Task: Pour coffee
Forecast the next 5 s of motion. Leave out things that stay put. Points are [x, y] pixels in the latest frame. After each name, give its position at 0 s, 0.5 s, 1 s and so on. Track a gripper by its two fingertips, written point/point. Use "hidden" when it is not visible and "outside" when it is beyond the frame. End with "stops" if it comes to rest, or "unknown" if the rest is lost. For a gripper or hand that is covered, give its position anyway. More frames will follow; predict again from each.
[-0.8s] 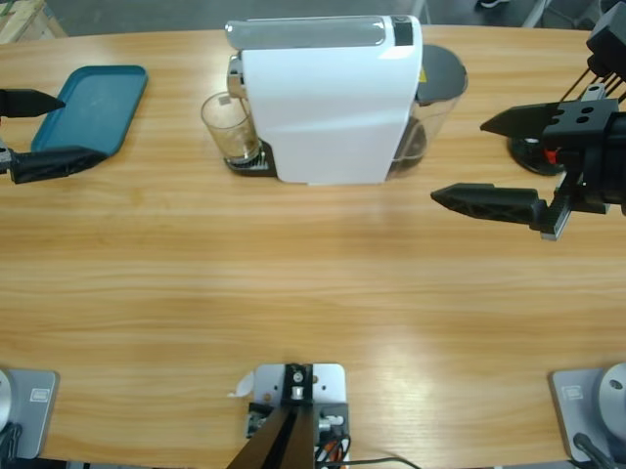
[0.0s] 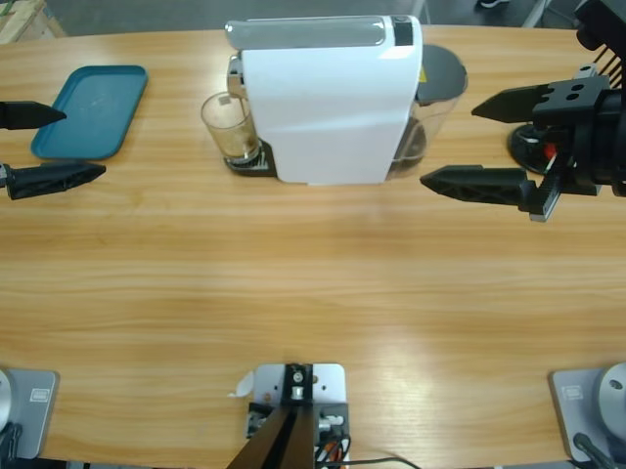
robot's left gripper: [31, 110]/[66, 166] [31, 108]/[66, 164] [29, 101]/[65, 158] [32, 100]/[66, 158] [33, 100]/[66, 158] [33, 100]/[67, 159] [33, 101]/[67, 159] [36, 102]/[69, 160] [38, 101]/[70, 159] [38, 100]/[70, 158] [48, 105]/[78, 165]
robot's right gripper: [451, 179]/[502, 113] [451, 179]/[502, 113] [448, 181]/[499, 115] [447, 182]/[498, 116] [447, 181]/[498, 116] [447, 181]/[498, 116] [443, 184]/[493, 120] stops

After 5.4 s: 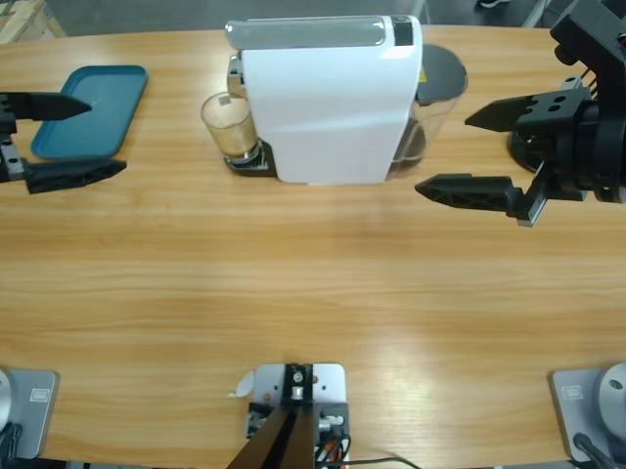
clear glass cup: [231, 127] [231, 127] [231, 127] [231, 127] [231, 127] [228, 124] [201, 118] [101, 100] [66, 93] [79, 100] [83, 99]
robot's left gripper: [56, 102]/[86, 161] [132, 96]/[155, 149] [181, 91]/[199, 138] [203, 91]/[220, 136] [217, 102]/[222, 115] [220, 105]/[220, 105] [199, 102]/[199, 102] [83, 87]/[83, 87] [45, 78]/[45, 78] [56, 84]/[65, 85] [46, 81]/[87, 88]
robot's right gripper: [444, 187]/[494, 123] [447, 194]/[496, 129] [450, 186]/[500, 124] [447, 181]/[497, 122] [439, 180]/[489, 122] [437, 179]/[486, 120] [436, 178]/[485, 120] [429, 177]/[477, 120] [421, 178]/[469, 121] [415, 172]/[462, 115] [418, 173]/[464, 116]

